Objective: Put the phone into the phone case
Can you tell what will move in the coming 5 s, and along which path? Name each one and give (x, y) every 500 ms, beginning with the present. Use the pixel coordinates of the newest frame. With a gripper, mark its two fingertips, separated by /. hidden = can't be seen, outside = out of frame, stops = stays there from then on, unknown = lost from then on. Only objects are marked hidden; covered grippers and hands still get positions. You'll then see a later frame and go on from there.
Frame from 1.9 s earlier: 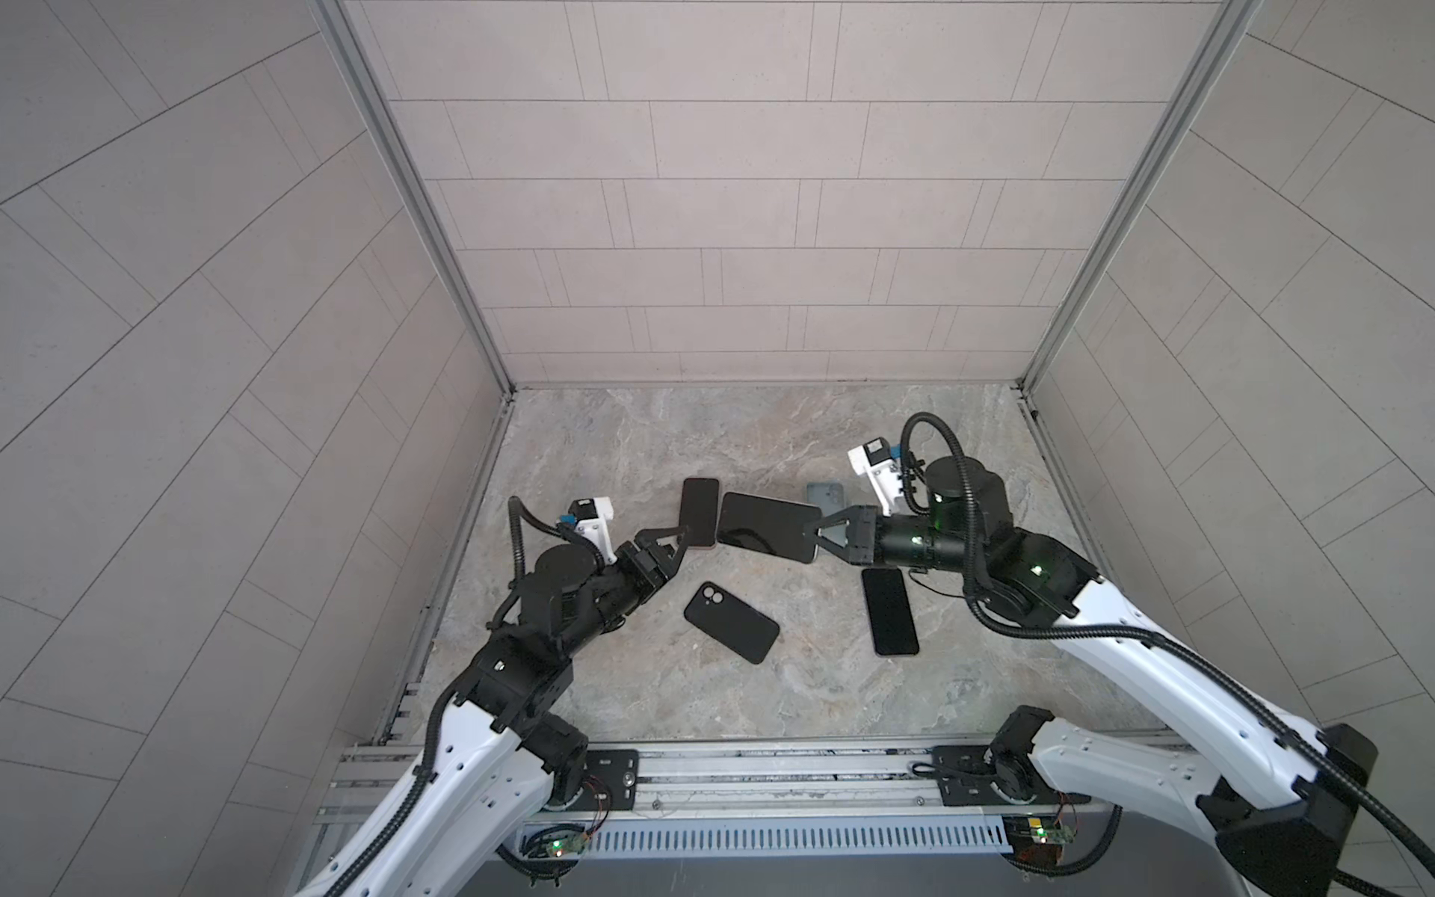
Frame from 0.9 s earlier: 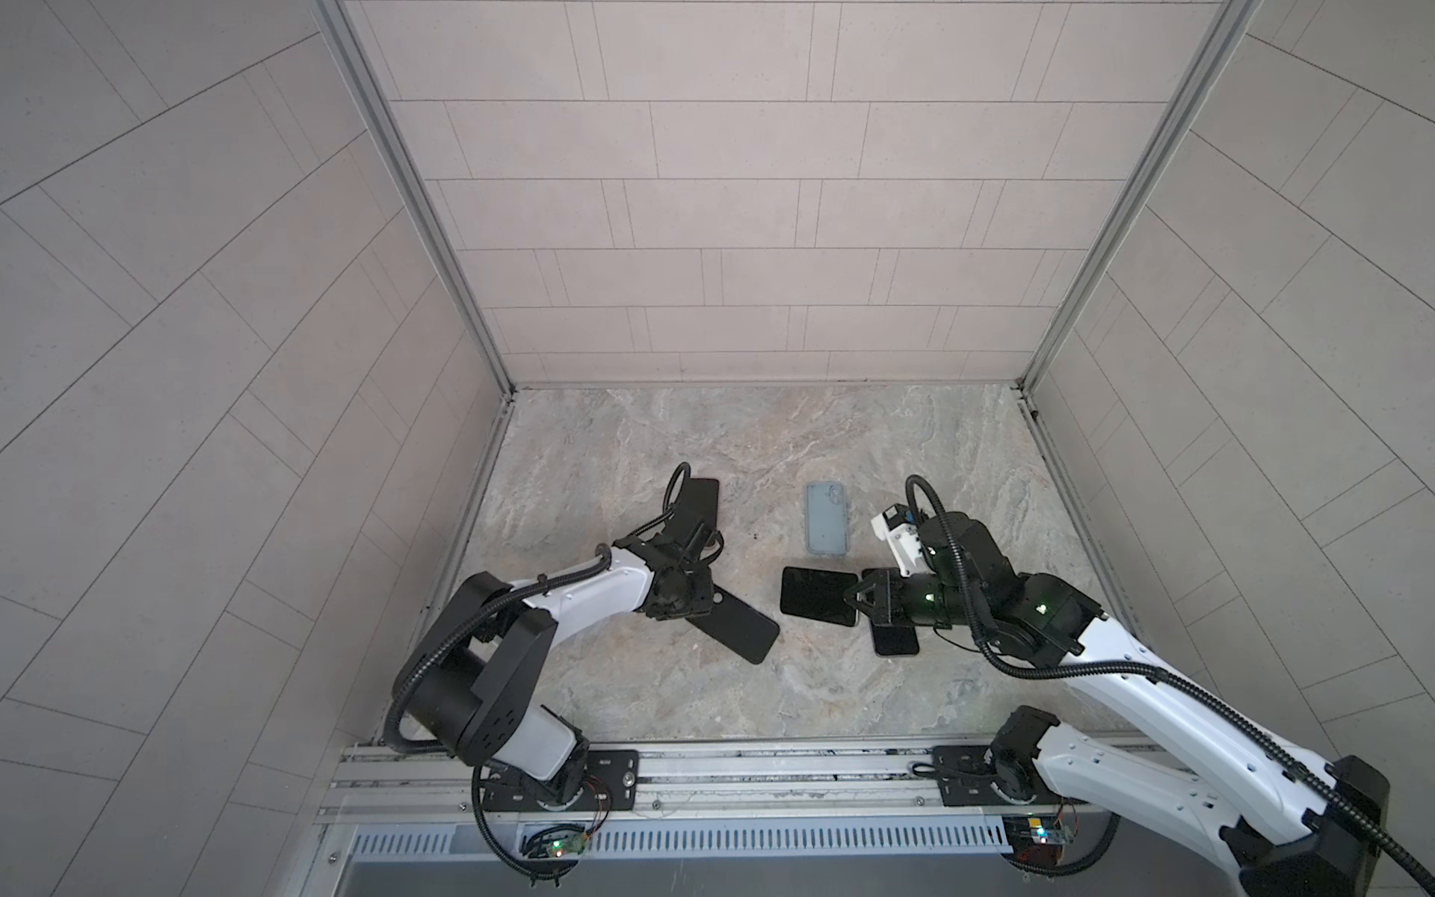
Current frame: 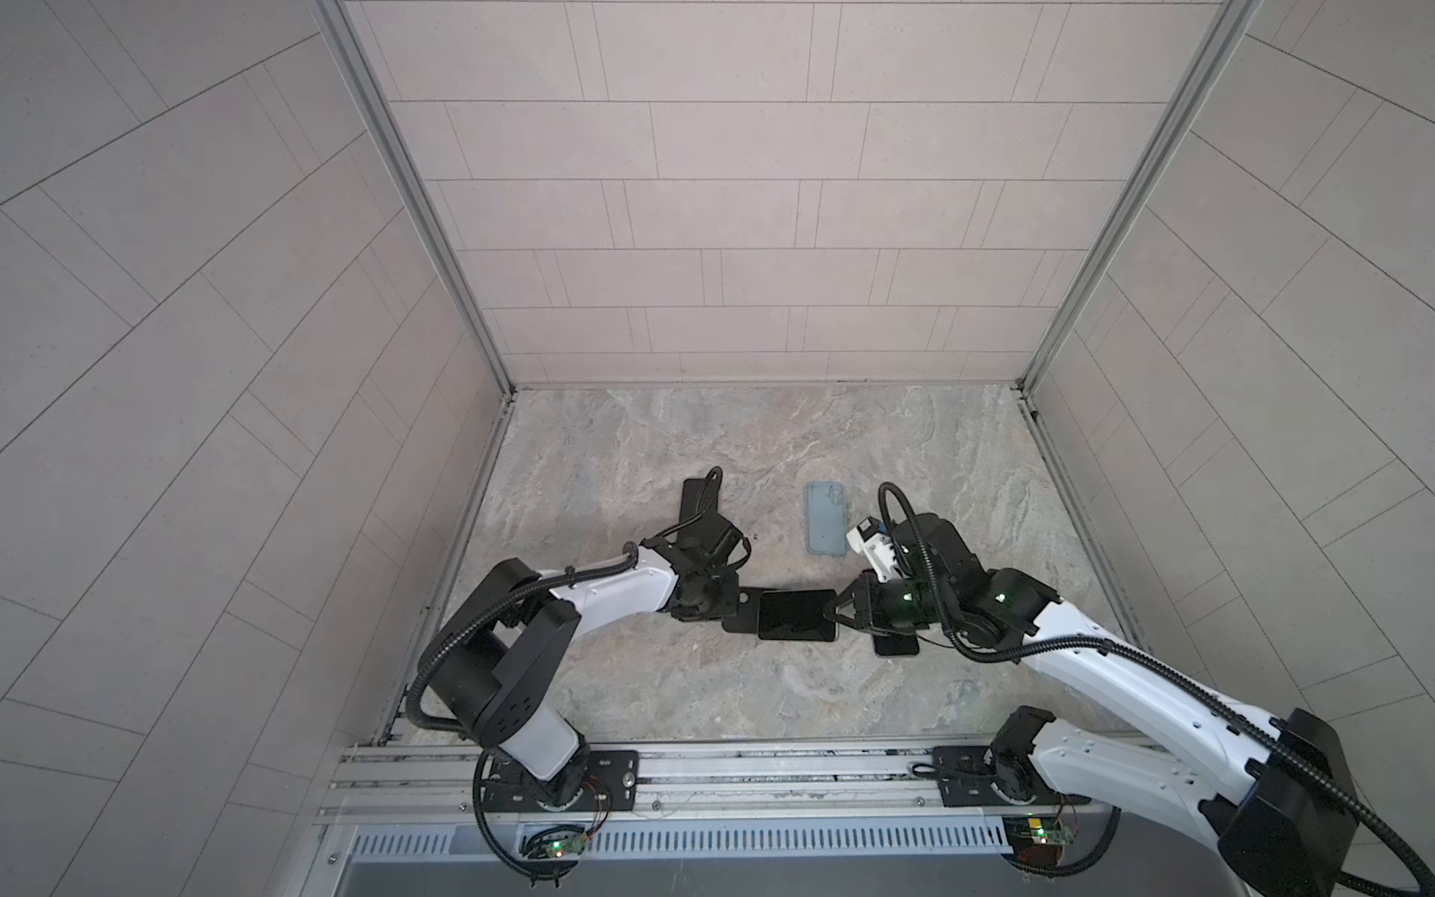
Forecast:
black smartphone: (798, 614) (794, 601) (783, 605) (777, 602) (774, 599) (772, 599) (767, 599) (764, 600) (761, 601) (767, 607) (771, 610)
right gripper: (825, 605)/(827, 617) (823, 590)/(825, 601) (816, 590)/(818, 601) (808, 586)/(811, 597) (803, 583)/(806, 595) (801, 583)/(803, 594) (797, 583)/(801, 594) (796, 585)/(800, 596) (798, 585)/(802, 597) (795, 587)/(806, 599) (807, 589)/(817, 606)

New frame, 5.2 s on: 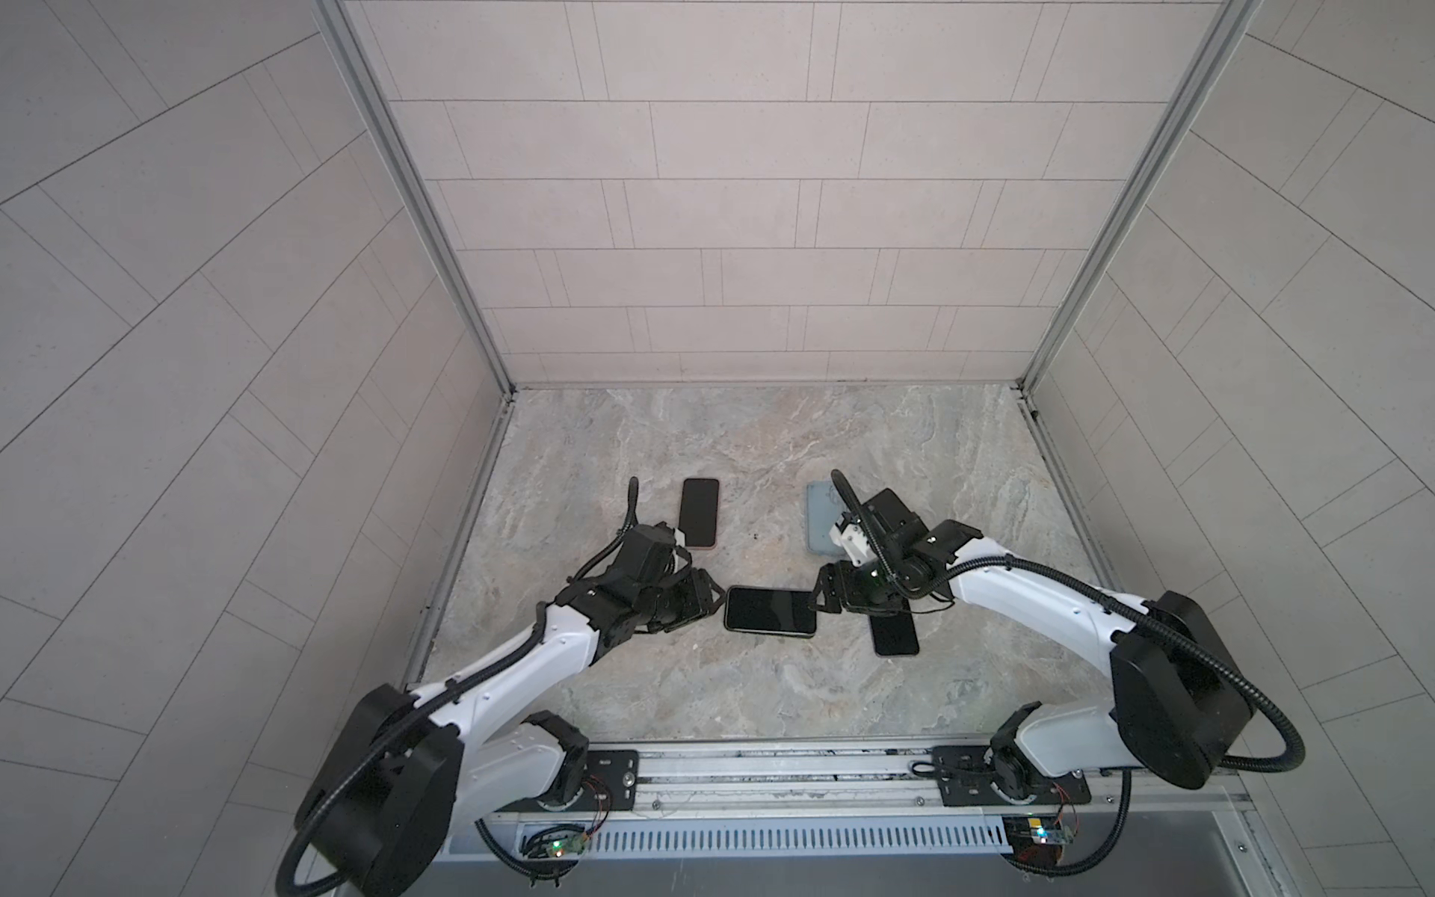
left gripper: (722, 588)/(720, 605) (720, 619)/(712, 647) (724, 600)/(720, 627) (734, 591)/(730, 610) (741, 594)/(736, 612) (744, 594)/(737, 610) (742, 594)/(735, 610) (738, 595)/(731, 612) stops
right gripper: (816, 590)/(823, 610) (783, 600)/(791, 618) (796, 595)/(804, 611) (800, 601)/(809, 619) stops

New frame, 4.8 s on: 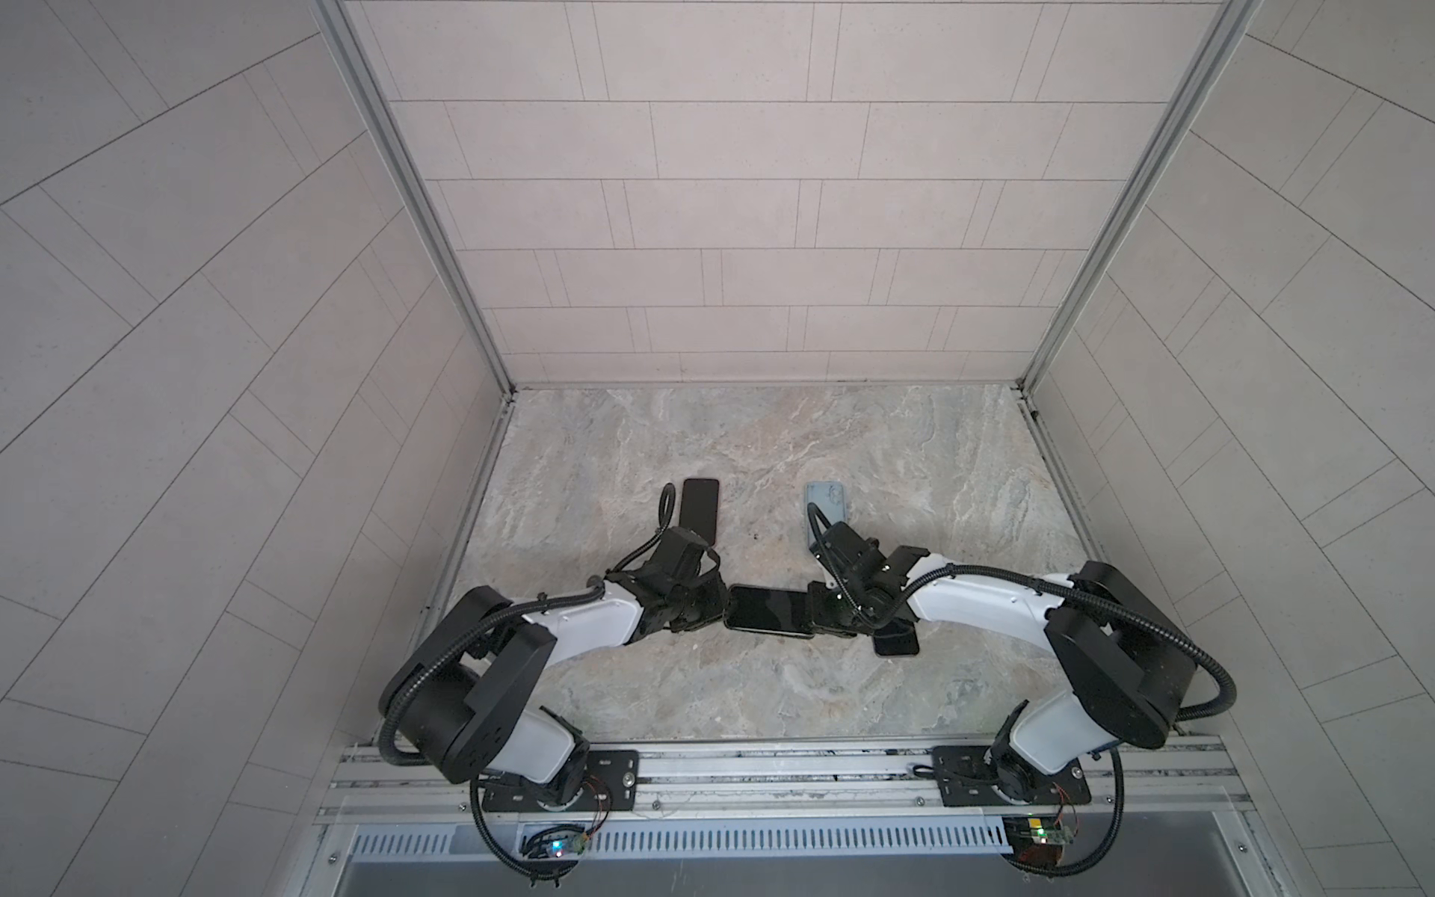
left gripper: (729, 597)/(724, 614) (729, 597)/(724, 614) (729, 597)/(724, 614) (729, 597)/(724, 614) (729, 596)/(724, 614) (730, 595)/(724, 613) (731, 594)/(724, 612) (733, 596)/(726, 612) (729, 598)/(724, 615) (734, 620)/(727, 638) (745, 629)/(736, 645)
right gripper: (805, 605)/(814, 626) (805, 605)/(814, 626) (808, 608)/(815, 628) (809, 610)/(816, 630) (808, 609)/(815, 629) (805, 607)/(812, 627) (803, 605)/(809, 626) (801, 604)/(809, 624) (800, 580)/(809, 598) (796, 568)/(807, 583) (805, 593)/(814, 609)

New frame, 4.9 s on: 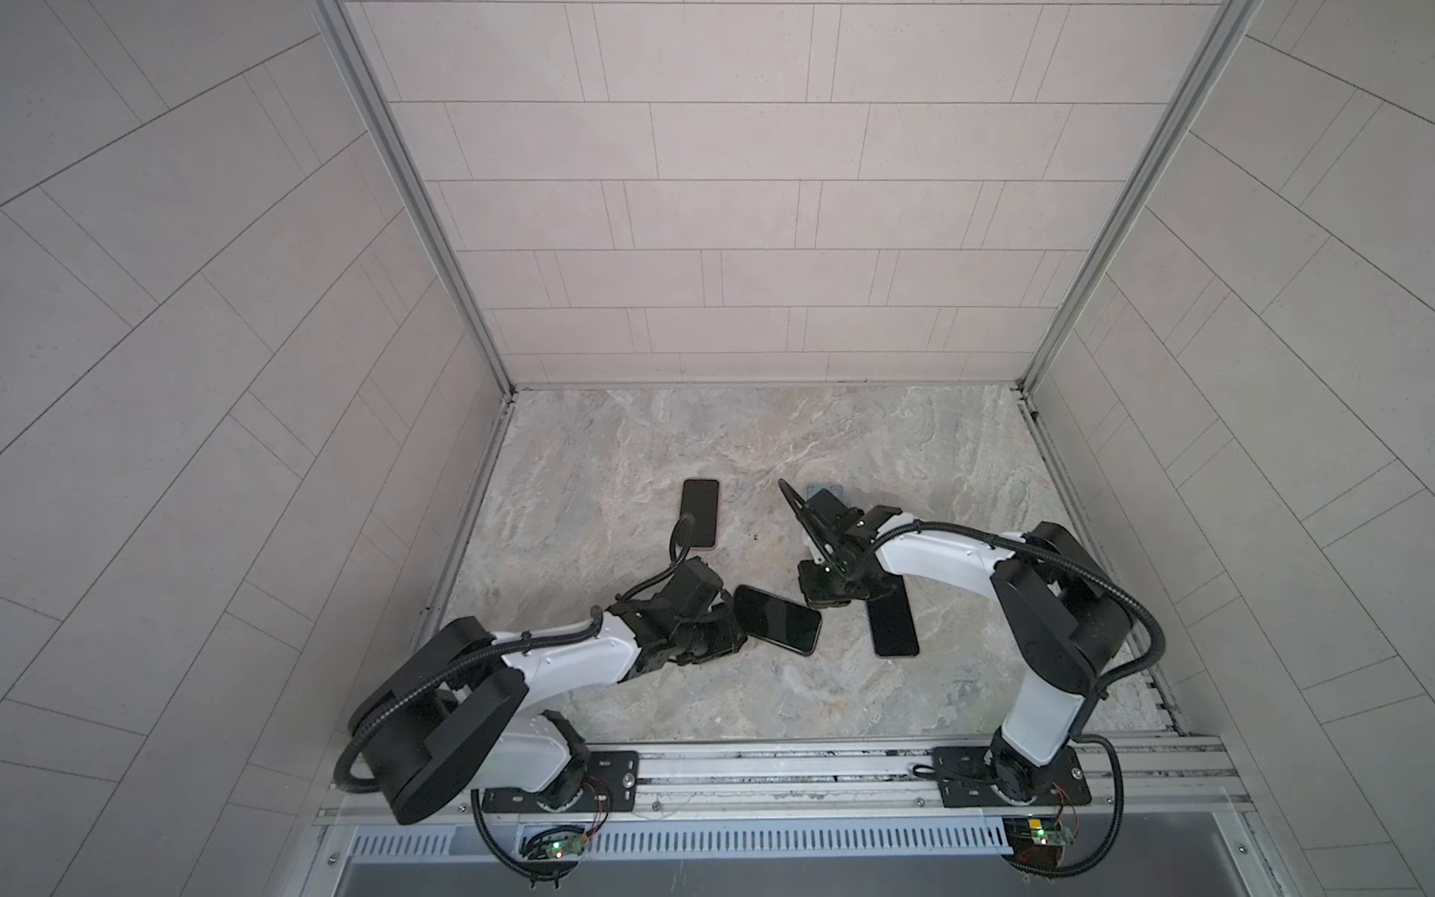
left gripper: (747, 632)/(738, 648) (739, 615)/(731, 631) (734, 601)/(727, 617) stops
right gripper: (803, 590)/(812, 605) (815, 607)/(824, 623) (824, 622)/(833, 638) (819, 624)/(827, 642) stops

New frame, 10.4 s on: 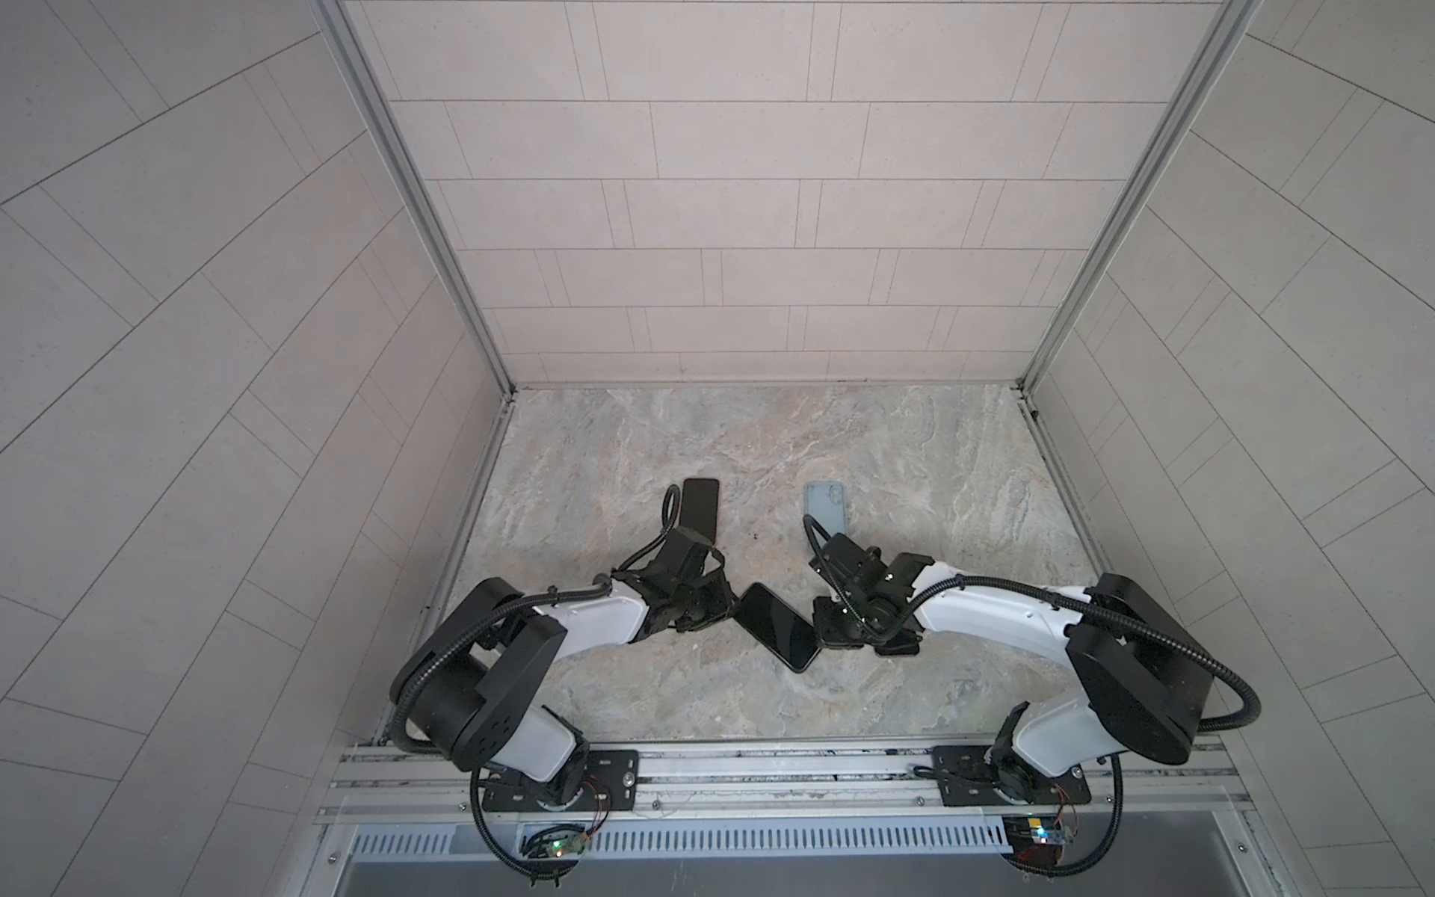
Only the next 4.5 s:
black smartphone: (778, 628) (778, 626) (776, 626) (778, 630) (776, 630) (776, 630) (776, 630) (777, 630) (778, 630) (769, 586)
black phone case: (778, 630) (778, 628) (776, 628) (778, 630) (776, 630) (776, 630) (776, 630) (777, 630) (778, 630) (769, 587)
left gripper: (738, 599)/(731, 614) (738, 599)/(731, 614) (738, 597)/(731, 612) (738, 601)/(731, 617) (729, 599)/(722, 619) (707, 603)/(696, 629) (700, 603)/(689, 630) (697, 605)/(686, 633) stops
right gripper: (814, 628)/(823, 646) (812, 626)/(821, 644) (807, 623)/(816, 641) (803, 626)/(814, 644) (792, 635)/(807, 657) (756, 627)/(775, 650) (728, 605)/(748, 630) (746, 619)/(766, 645) (758, 645)/(778, 670) (745, 607)/(761, 629)

